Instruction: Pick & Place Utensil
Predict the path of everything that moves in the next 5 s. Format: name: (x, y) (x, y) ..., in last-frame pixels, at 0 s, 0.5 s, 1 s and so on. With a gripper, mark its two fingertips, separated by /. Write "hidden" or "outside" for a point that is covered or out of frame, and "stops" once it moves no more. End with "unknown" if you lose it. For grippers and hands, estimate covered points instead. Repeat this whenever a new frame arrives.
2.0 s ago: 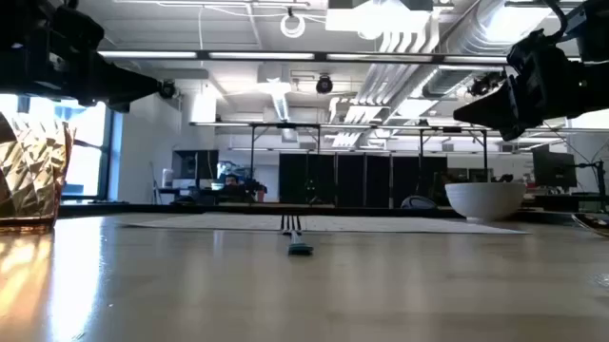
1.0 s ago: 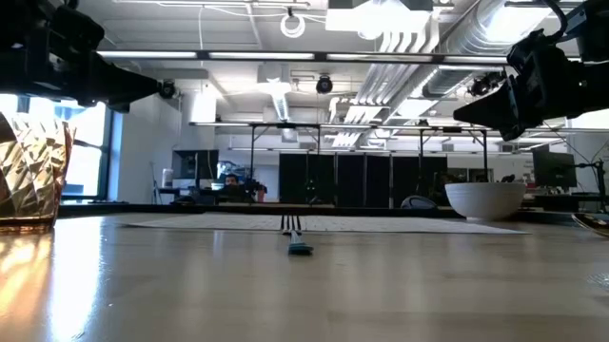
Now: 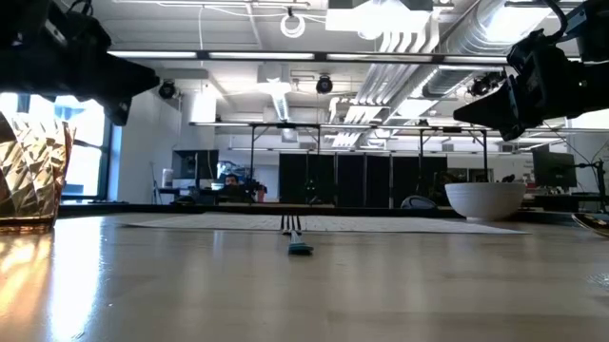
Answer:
robot's left gripper: (159, 87)/(155, 82) (159, 52)/(156, 45) (149, 10)/(142, 0) (155, 5)/outside (162, 6)/outside outside outside (33, 5)/outside (30, 46)/(1, 26) (29, 77)/(3, 65) (29, 113)/(8, 111)

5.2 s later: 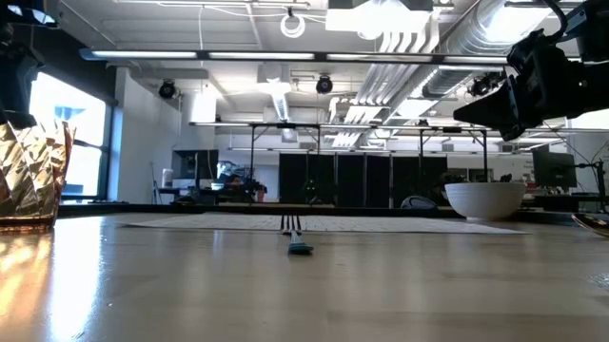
amber faceted cup: (21, 173) (22, 173) (23, 173) (23, 173) (23, 173) (23, 173) (23, 173) (23, 173) (24, 173) (29, 172) (39, 171)
robot's left gripper: (29, 124)/(6, 122) (23, 132)/(10, 132) (20, 122)/(12, 122) (19, 118)/(11, 117) outside outside outside outside outside (9, 191)/(21, 195) (61, 186)/(54, 188)

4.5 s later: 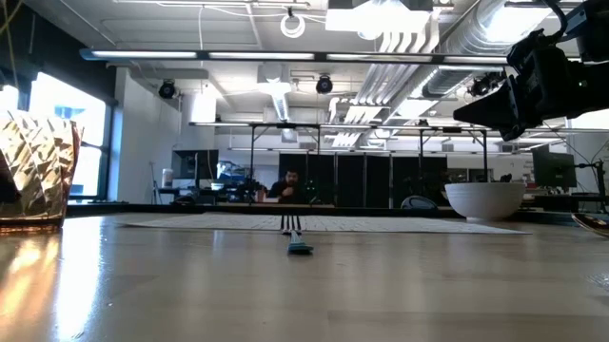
amber faceted cup: (29, 172) (39, 171) (46, 171) (53, 160) (106, 148) (203, 133) (298, 131) (337, 162) (344, 178) (343, 181) (344, 184)
robot's left gripper: (9, 191)/(21, 195) (61, 186)/(54, 188) (75, 176)/(64, 177) (80, 165)/(66, 161) (117, 148)/(133, 150) (214, 147)/(241, 144) (297, 138)/(321, 126) (335, 177)/(362, 176) (331, 180)/(362, 180) (330, 185)/(361, 186) (326, 195)/(357, 195)

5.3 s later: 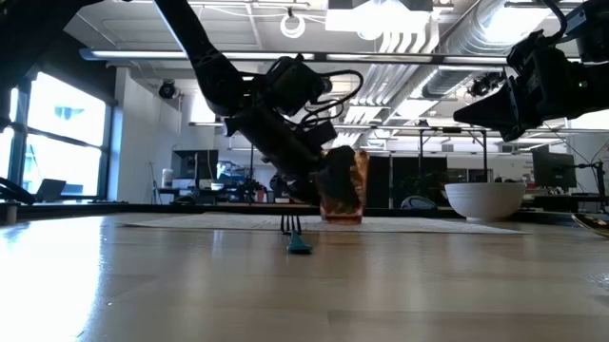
robot's left gripper: (327, 204)/(357, 204) (331, 209)/(359, 207) (310, 193)/(335, 187) (317, 153)/(330, 139) (278, 127)/(269, 106) (246, 136)/(233, 111) (245, 136)/(229, 108) (248, 119)/(223, 90) (249, 121)/(231, 96) stops
robot's right gripper: (454, 116)/(454, 116) (454, 116)/(454, 116) (454, 116)/(454, 116) (454, 116)/(454, 116) (454, 116)/(454, 116) (453, 114)/(453, 114) (450, 87)/(450, 88) (448, 60)/(448, 60) (427, 134)/(427, 136) (404, 156)/(406, 164) (374, 187)/(392, 191)

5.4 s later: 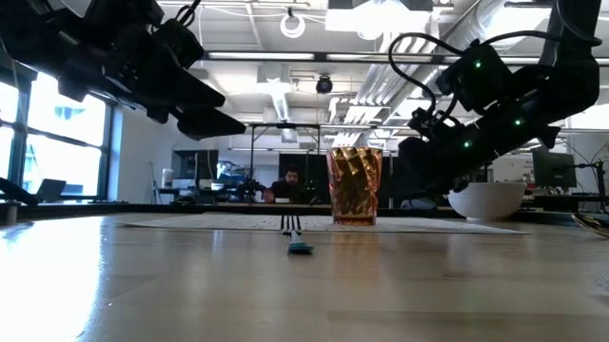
amber faceted cup: (355, 185) (355, 185) (350, 185) (338, 185) (331, 184) (332, 180) (343, 175) (366, 180) (389, 185) (394, 187) (397, 188)
robot's right gripper: (375, 195)/(394, 199) (372, 192)/(387, 195) (355, 189)/(369, 189) (331, 193)/(346, 192) (315, 187)/(330, 188) (315, 181)/(330, 184) (338, 149)/(363, 150) (375, 167)/(405, 166) (379, 188)/(409, 186) (378, 191)/(408, 189) (381, 194)/(412, 191)

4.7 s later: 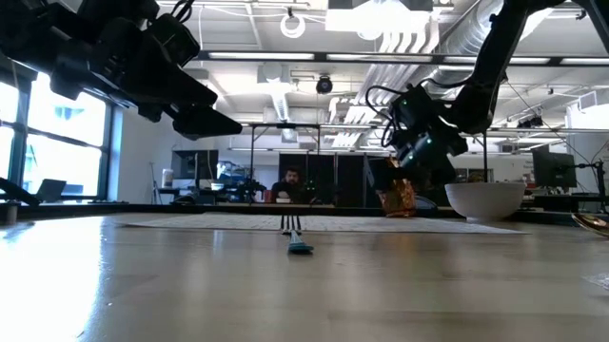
robot's left gripper: (241, 130)/(218, 104) (241, 130)/(218, 104) (242, 130)/(218, 103) (242, 130)/(218, 103) (242, 129)/(218, 103) (244, 124)/(220, 98) (243, 126)/(219, 101) (243, 126)/(219, 101) (243, 127)/(219, 102) (240, 134)/(215, 110) (236, 141)/(211, 119)
robot's right gripper: (376, 193)/(407, 191) (381, 191)/(412, 188) (381, 197)/(412, 195) (385, 198)/(416, 197) (389, 198)/(421, 196) (413, 192)/(444, 192) (487, 209)/(515, 212) (509, 207)/(535, 204) (469, 167)/(493, 163) (456, 185)/(479, 181) (455, 194)/(474, 192)

